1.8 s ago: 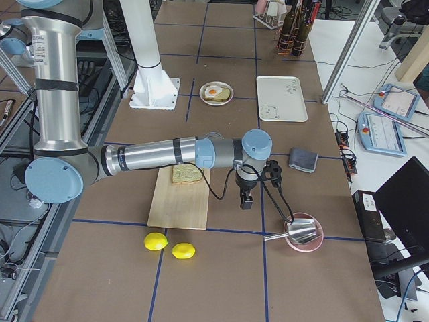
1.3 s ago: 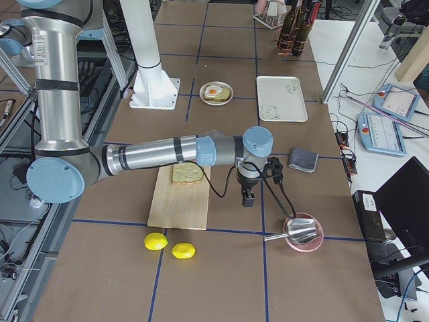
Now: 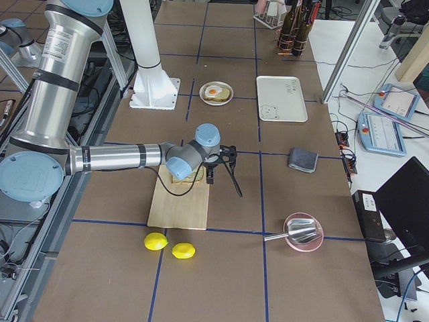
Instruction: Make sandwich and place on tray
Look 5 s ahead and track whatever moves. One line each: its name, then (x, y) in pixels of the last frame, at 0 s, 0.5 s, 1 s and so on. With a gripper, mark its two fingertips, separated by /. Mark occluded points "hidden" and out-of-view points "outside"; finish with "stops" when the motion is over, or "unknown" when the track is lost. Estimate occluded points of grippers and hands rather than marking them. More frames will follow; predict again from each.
slice of bread: (187, 174) (187, 174) (187, 174) (187, 174) (187, 174) (187, 174) (187, 174) (190, 167) (202, 142) (214, 114) (225, 84)
robot's right gripper: (216, 161)/(215, 180) (201, 163)/(198, 180) (195, 170)/(192, 186) (190, 176)/(187, 189) (188, 175)/(186, 187) (189, 175)/(187, 187) (188, 180)/(188, 182) (189, 174)/(189, 176) (193, 160)/(193, 162) (215, 124)/(215, 126) (226, 88)/(225, 89)

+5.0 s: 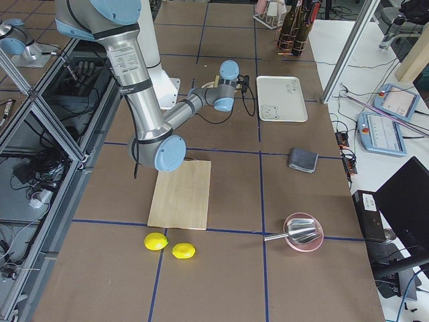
slice of bread: (227, 81) (222, 83) (219, 85) (217, 89) stops
robot's left gripper: outside outside outside outside outside outside outside outside outside/(239, 0) (239, 22)/(236, 23) (228, 56)/(229, 58)
robot's right gripper: (226, 87)/(225, 88) (223, 88)/(223, 89) (217, 91)/(216, 92) (214, 93)/(214, 94) (213, 93)/(213, 95) (213, 93)/(213, 94) (214, 93)/(213, 94) (214, 94)/(214, 95) (216, 90)/(214, 98) (223, 85)/(219, 100) (229, 97)/(223, 112)

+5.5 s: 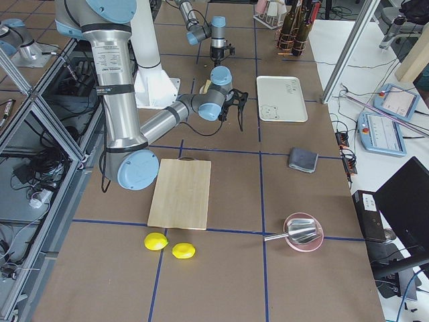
slice of bread: (217, 89) (217, 89) (217, 89) (217, 89) (235, 88) (255, 86) (270, 87) (277, 92) stops
white plate with toast and fried egg: (217, 93) (217, 93) (217, 93) (217, 93) (234, 92) (254, 90) (269, 91) (276, 96) stops
robot's left gripper: (218, 76)/(219, 78) (214, 83)/(214, 85) (214, 86)/(215, 87) (216, 87)/(216, 87) (222, 84)/(223, 85) (247, 83)/(247, 83) (261, 86)/(262, 86) (264, 89)/(264, 89) (265, 90)/(265, 90) (264, 89)/(266, 89) (261, 79)/(263, 79)

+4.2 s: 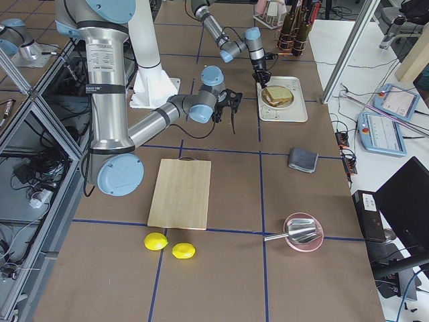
robot's left gripper: (264, 89)/(266, 90) (265, 87)/(267, 87) (257, 69)/(259, 70) (249, 35)/(249, 36) outside/(248, 1) outside outside outside outside outside outside
robot's right gripper: (226, 105)/(219, 121) (226, 105)/(220, 121) (233, 115)/(227, 131) (237, 143)/(235, 160) (236, 169)/(236, 190) (230, 181)/(231, 203) (230, 183)/(232, 206) (230, 185)/(232, 207) stops

